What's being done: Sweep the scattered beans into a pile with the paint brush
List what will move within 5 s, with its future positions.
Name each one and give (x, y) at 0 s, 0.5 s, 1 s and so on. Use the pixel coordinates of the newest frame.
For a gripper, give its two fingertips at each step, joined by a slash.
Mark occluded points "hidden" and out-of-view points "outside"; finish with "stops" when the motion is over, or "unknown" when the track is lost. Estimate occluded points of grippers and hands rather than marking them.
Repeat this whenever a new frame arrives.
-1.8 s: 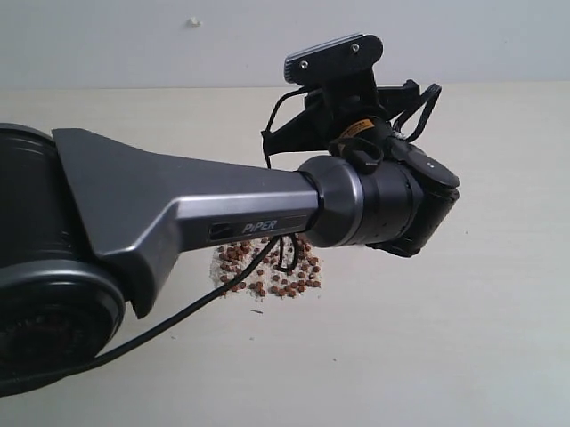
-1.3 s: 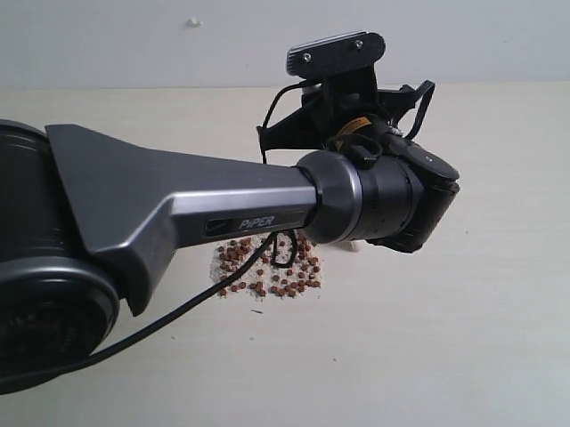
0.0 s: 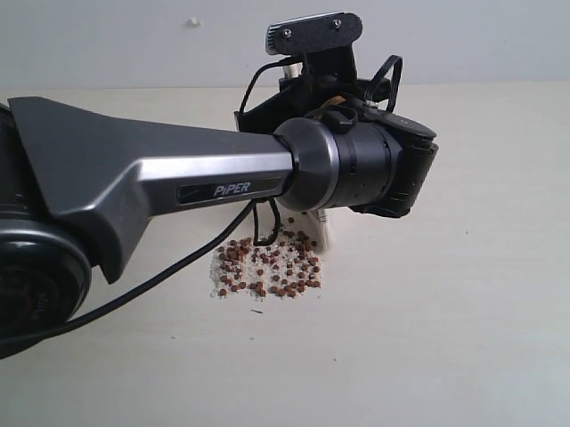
paint brush with pale handle: (305, 173) (307, 177) (318, 159) (319, 160) hidden hidden hidden hidden hidden hidden hidden
robot's left gripper: (292, 87)/(303, 85) (298, 85)/(309, 84) (307, 70)/(319, 68) (360, 47)/(374, 47) (238, 70)/(254, 67) (231, 113)/(247, 113) (193, 87)/(207, 89) (177, 82)/(191, 85) (177, 81)/(191, 84) (101, 117)/(115, 117) (79, 88)/(94, 89)

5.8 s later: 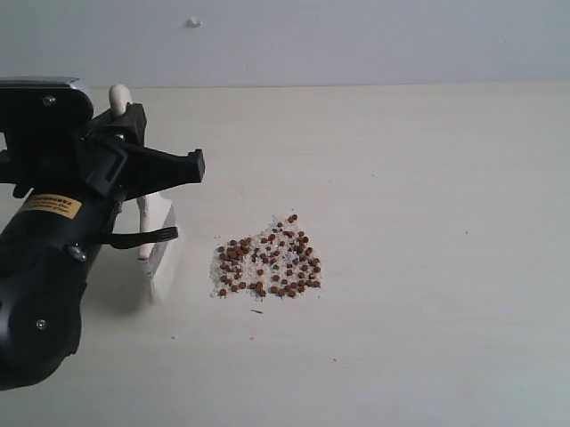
paint brush with pale handle: (150, 218) (127, 230) (130, 289) (157, 280) hidden hidden hidden hidden (188, 173) (201, 172) (199, 187)
robot's left gripper: (136, 112)/(150, 112) (112, 126)/(127, 126) (112, 180)/(127, 179) (122, 175)/(137, 172) (199, 163)/(213, 162) (227, 153)/(241, 153) (236, 124)/(250, 124) (220, 77)/(236, 79) (209, 44)/(223, 47) (212, 77)/(225, 79) (204, 86)/(217, 89)

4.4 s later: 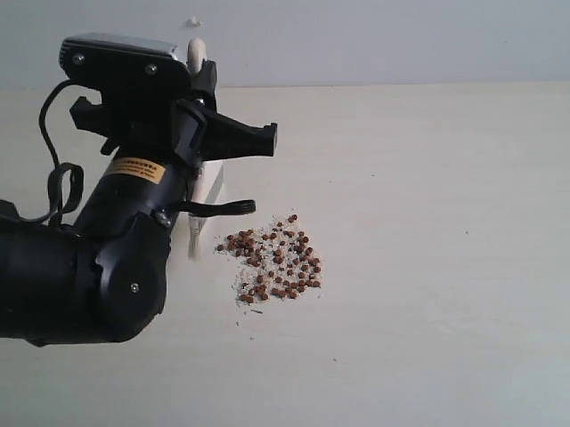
paint brush with pale handle: (201, 169) (200, 184) (202, 194) (219, 174) (200, 191) (219, 197) (238, 203) (241, 202) (228, 162) (257, 153) (176, 196)
robot's left gripper: (209, 70)/(222, 72) (203, 79)/(216, 82) (220, 102)/(232, 104) (238, 79)/(251, 82) (212, 104)/(225, 106) (232, 110)/(244, 112) (241, 112)/(252, 113) (240, 109)/(252, 109) (230, 66)/(244, 67) (271, 44)/(284, 47) (142, 73)/(157, 70)

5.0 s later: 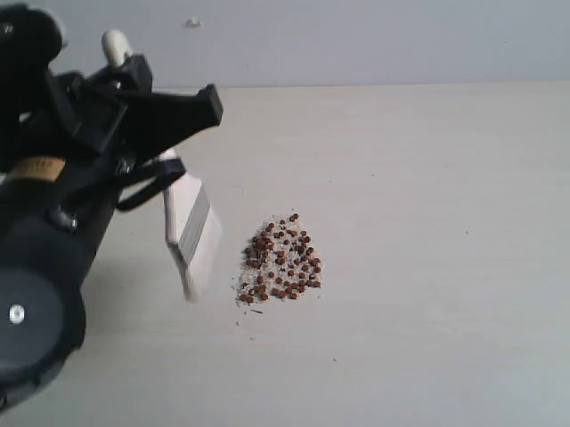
paint brush with pale handle: (176, 196) (207, 298) (212, 218) (169, 262) (77, 265) (23, 248) (71, 285) (125, 316) (174, 285) (185, 289) (178, 316)
robot's left gripper: (142, 73)/(157, 70) (167, 190)/(180, 186) (232, 83)/(251, 89) (231, 127)/(243, 143) (132, 153)/(140, 170) (53, 155)/(56, 177) (128, 168)/(127, 191) (177, 270)/(168, 298) (242, 219)/(237, 236) (256, 195)/(254, 208) (255, 183)/(254, 191)

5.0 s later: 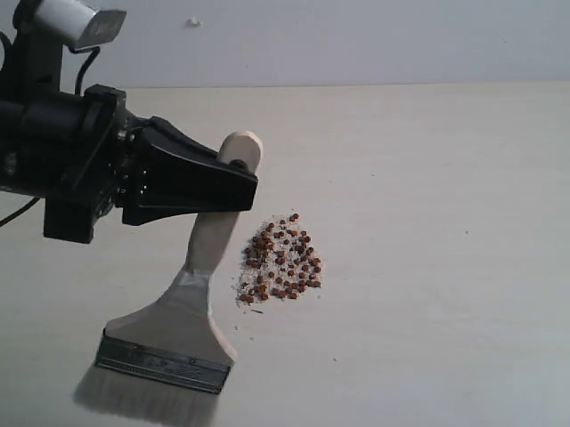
paint brush with pale handle: (178, 316) (171, 292) (164, 268) (168, 279) (200, 271) (223, 263) (248, 251) (280, 255) (260, 273) (250, 259) hidden
robot's left gripper: (255, 183)/(254, 191) (155, 71)/(167, 76) (20, 31)/(35, 27) (159, 132)/(173, 132) (162, 115)/(174, 112) (184, 99)/(197, 93) (187, 125)/(200, 118) (193, 157)/(203, 148) (178, 180)/(191, 172) (226, 131)/(240, 125) (198, 114)/(214, 113)

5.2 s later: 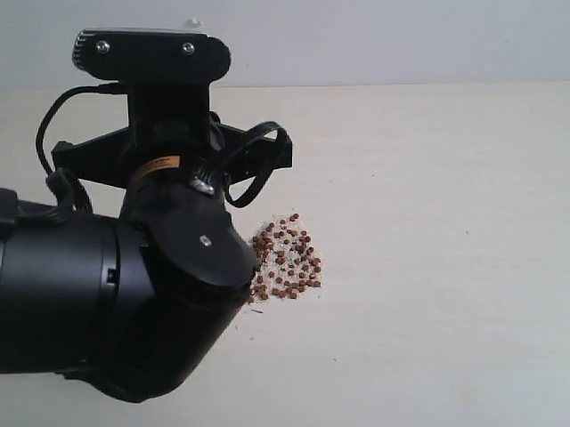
paint brush with pale handle: hidden hidden (252, 254) (258, 242) (265, 227) hidden hidden (338, 260) (314, 262) (319, 270) (320, 280)
robot's left gripper: (188, 118)/(203, 118) (221, 150)/(235, 150) (216, 149)/(229, 145) (209, 125)/(222, 120) (294, 79)/(311, 81) (383, 157)/(400, 164) (379, 178)/(394, 186) (391, 160)/(407, 168) (326, 156)/(339, 161) (337, 167)/(349, 172) (319, 172)/(330, 177)

